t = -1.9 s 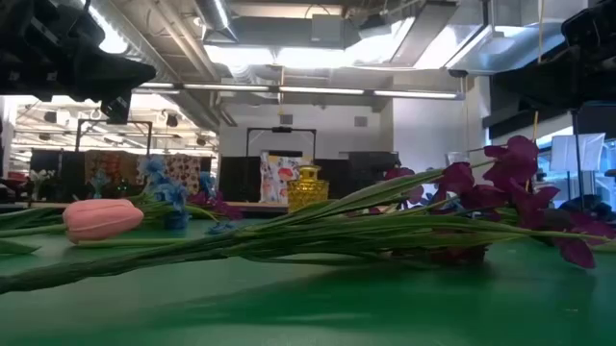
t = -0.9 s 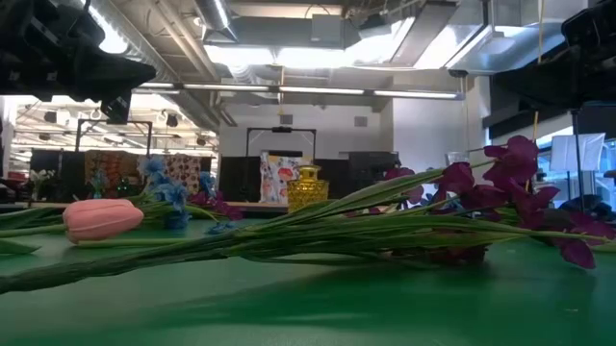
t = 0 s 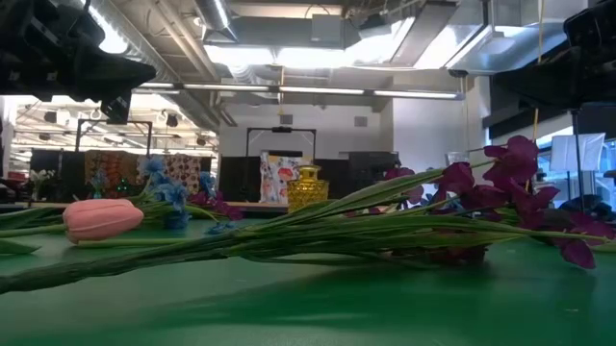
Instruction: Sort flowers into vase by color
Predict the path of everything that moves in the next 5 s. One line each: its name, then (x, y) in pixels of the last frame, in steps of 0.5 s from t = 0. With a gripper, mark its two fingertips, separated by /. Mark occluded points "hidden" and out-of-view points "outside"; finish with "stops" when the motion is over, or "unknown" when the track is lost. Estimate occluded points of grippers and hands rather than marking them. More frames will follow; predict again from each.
robot's right gripper: (496, 82)/(495, 82) (496, 78)/(495, 79) outside (485, 32)/(485, 33) (480, 62)/(479, 63) (485, 122)/(485, 125) (467, 91)/(463, 101) (484, 118)/(480, 126) (534, 160)/(533, 163) (555, 193)/(555, 194) (561, 216)/(562, 215)

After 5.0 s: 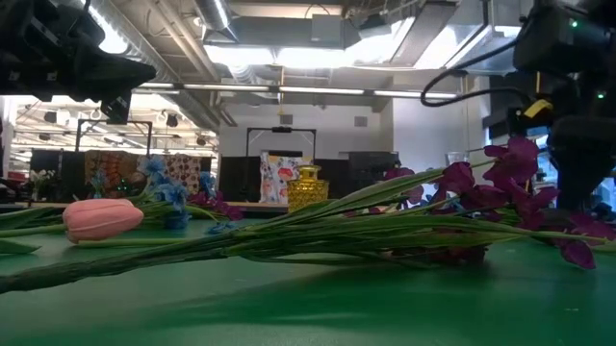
blue flower bunch: (477, 213) (477, 213) (477, 213) (477, 213) (476, 196) (459, 150) (437, 97) (416, 44) (376, 34) (332, 34) (330, 37)
robot's right gripper: (561, 216)/(562, 215) (534, 217)/(540, 217) (529, 228)/(534, 228) (531, 237)/(533, 236) (520, 222)/(520, 222) (496, 179)/(497, 180) (435, 97)/(435, 98) (403, 21)/(404, 22) (357, 17)/(357, 18) (323, 46)/(323, 46) (318, 60)/(319, 61)

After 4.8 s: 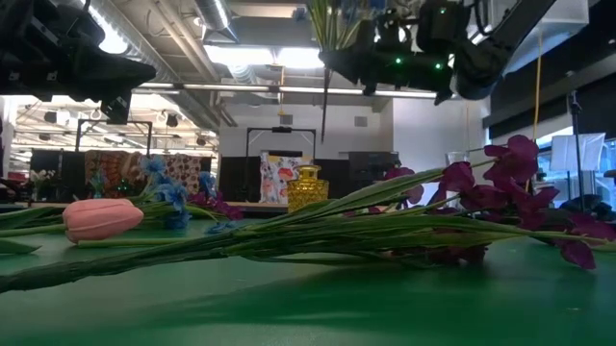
blue flower bunch: (332, 36) (327, 40) (307, 58) (308, 70) (296, 99) (295, 99) (289, 102) (282, 105) (276, 107) (270, 110) (270, 110)
robot's right gripper: (320, 58)/(320, 59) (310, 60)/(310, 60) (298, 82)/(299, 83) (298, 95)/(299, 96) (295, 105)/(301, 111) (305, 110)/(314, 118) (331, 106)/(338, 115) (354, 91)/(360, 103) (357, 54)/(360, 69) (384, 31)/(383, 53) (407, 31)/(404, 54)

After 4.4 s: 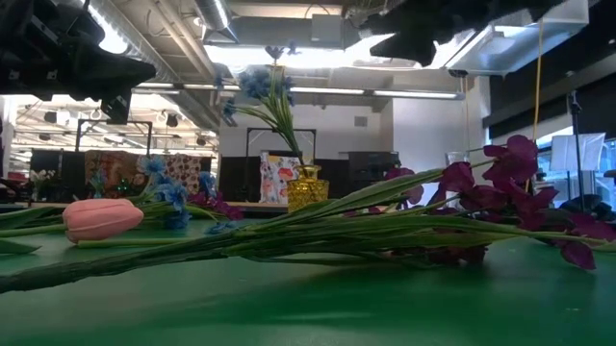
robot's left gripper: (152, 70)/(152, 70) (157, 76)/(157, 76) (164, 84)/(164, 84) (165, 103)/(165, 100) (163, 129)/(165, 122) (164, 132)/(166, 126) (160, 162)/(163, 154) (174, 125)/(177, 118) (119, 162)/(118, 154) (100, 194)/(104, 187) (106, 216)/(112, 215)
robot's right gripper: (374, 31)/(373, 53) (407, 29)/(403, 53) (406, 11)/(405, 27) (400, 28)/(400, 44) (399, 35)/(399, 51) (399, 40)/(399, 54) (399, 41)/(399, 55) (399, 47)/(399, 60) (399, 52)/(399, 65) (399, 54)/(399, 67) (399, 57)/(399, 70)

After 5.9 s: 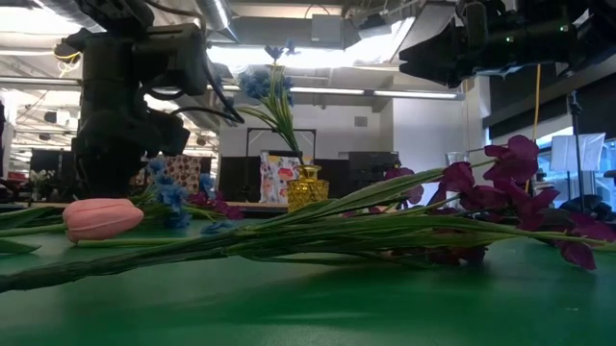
blue flower bunch: (153, 203) (157, 198) (167, 164) (192, 98) (212, 60) (221, 29) (191, 16) (162, 15) (130, 15) (195, 18) (260, 21)
robot's left gripper: (107, 225)/(111, 228) (107, 221)/(107, 222) (136, 175)/(137, 175) (187, 108)/(187, 107) (232, 38)/(232, 37) outside outside outside outside outside outside
robot's right gripper: (399, 56)/(399, 69) (399, 52)/(399, 65) (399, 54)/(399, 66) (399, 54)/(399, 67) (401, 21)/(398, 41) (382, 6)/(376, 30) (376, 3)/(370, 27) (376, 5)/(370, 29) (375, 9)/(370, 32) outside/(361, 9) outside/(321, 9)

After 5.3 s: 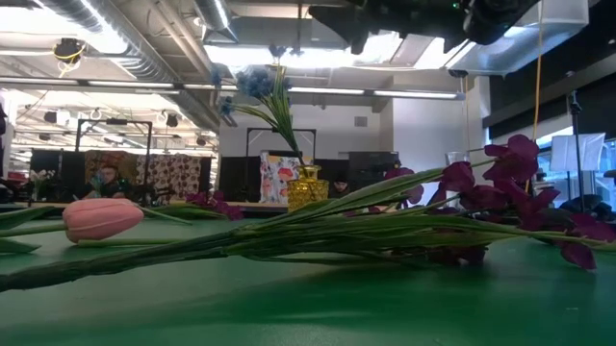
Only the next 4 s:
blue flower bunch: (299, 23) (317, 24) (318, 25) (315, 27) (320, 31) (326, 34) (337, 34) (339, 42) (339, 52)
robot's left gripper: outside outside outside outside outside outside (237, 13)/(239, 2) (235, 34)/(237, 25) (231, 39)/(233, 29)
robot's right gripper: outside/(311, 11) outside/(310, 9) outside/(311, 3) outside/(311, 2) (314, 22)/(314, 24) (322, 49)/(322, 49) (330, 55)/(330, 56) (335, 65)/(335, 66) (325, 92)/(326, 93)

